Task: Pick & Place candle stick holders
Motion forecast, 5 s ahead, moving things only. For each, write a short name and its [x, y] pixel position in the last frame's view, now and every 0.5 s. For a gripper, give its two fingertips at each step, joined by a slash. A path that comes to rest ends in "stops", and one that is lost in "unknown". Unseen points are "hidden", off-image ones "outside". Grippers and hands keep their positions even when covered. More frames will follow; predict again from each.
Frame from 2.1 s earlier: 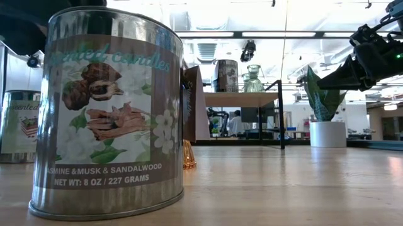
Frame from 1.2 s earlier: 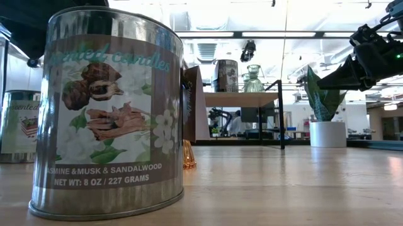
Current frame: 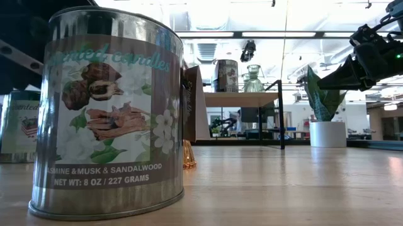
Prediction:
candle tin with brown label: [110, 114] [115, 109] [142, 108] [169, 107] [202, 105] [232, 107] [247, 111] [251, 108] [255, 109] [259, 112] [260, 111]
robot's left gripper: [98, 113]/outside [124, 101]/outside [138, 110]/[14, 47] [183, 118]/[84, 59] [205, 122]/[129, 52] [213, 126]/[170, 49] [218, 118]/[175, 40] [227, 103]/[173, 22] [246, 101]/[208, 35] [251, 102]/[218, 46] [267, 100]/[245, 29]

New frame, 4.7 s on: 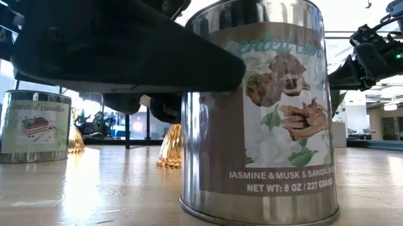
candle tin with brown label: [259, 112] [261, 110] [265, 109] [265, 56] [234, 13] [208, 19] [194, 49] [192, 71] [192, 81] stops
robot's left gripper: [251, 104]/[214, 49] [287, 105]/[282, 37] [301, 113]/[314, 57] [302, 101]/[317, 30] outside [217, 26]/[223, 3] [199, 57]/[206, 47] [195, 78]/[203, 72] [195, 88]/[205, 83] [192, 89]/[202, 85] [191, 89]/[202, 86]

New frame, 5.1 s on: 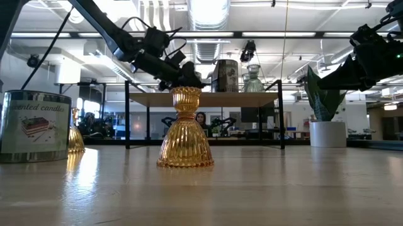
robot's left gripper: [191, 90]/[201, 87] [191, 89]/[202, 85] [192, 90]/[203, 87] [192, 90]/[203, 87] [186, 89]/[197, 86] [179, 85]/[190, 82] [160, 62]/[168, 54] [101, 50]/[113, 39] [64, 61]/[83, 46] [10, 56]/[25, 37] outside

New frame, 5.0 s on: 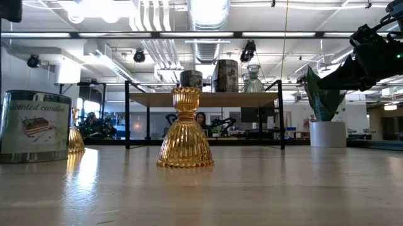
candle tin with green label: [35, 127] [35, 127] [36, 127] [40, 127] [42, 127] [43, 127] [45, 127] [46, 127] [62, 126] [85, 110] [133, 67]
robot's left gripper: outside outside outside [7, 117]/outside [11, 124]/outside [25, 131]/[7, 135] [40, 133]/[27, 136] [58, 126]/[51, 128] [74, 128]/[75, 129] [98, 113]/[106, 114] [139, 63]/[158, 55]

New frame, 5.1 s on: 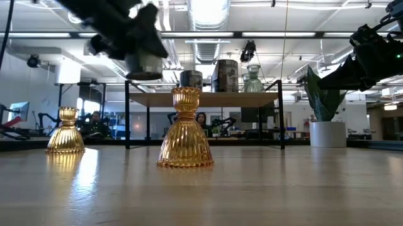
candle tin with green label: [144, 58] [171, 68] [183, 73] [188, 76] stops
robot's left gripper: [146, 60]/[166, 54] [171, 70]/[188, 63] [184, 75]/[200, 72] [188, 82]/[204, 80] [188, 84]/[204, 82] [189, 84]/[205, 82] [189, 84]/[205, 81] [188, 84]/[206, 81] [188, 84]/[205, 81] [185, 82]/[203, 79] [187, 79]/[205, 75]

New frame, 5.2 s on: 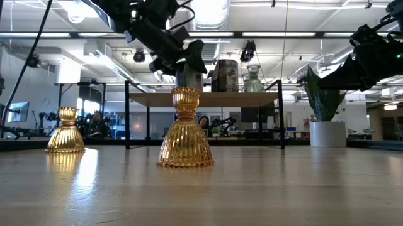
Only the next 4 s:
robot's left gripper: [187, 75]/[205, 71] [188, 65]/[205, 61] [186, 40]/[203, 35] outside [144, 1]/outside [150, 59]/[127, 11] [158, 104]/[132, 65] [188, 112]/[168, 74] [209, 121]/[200, 96]

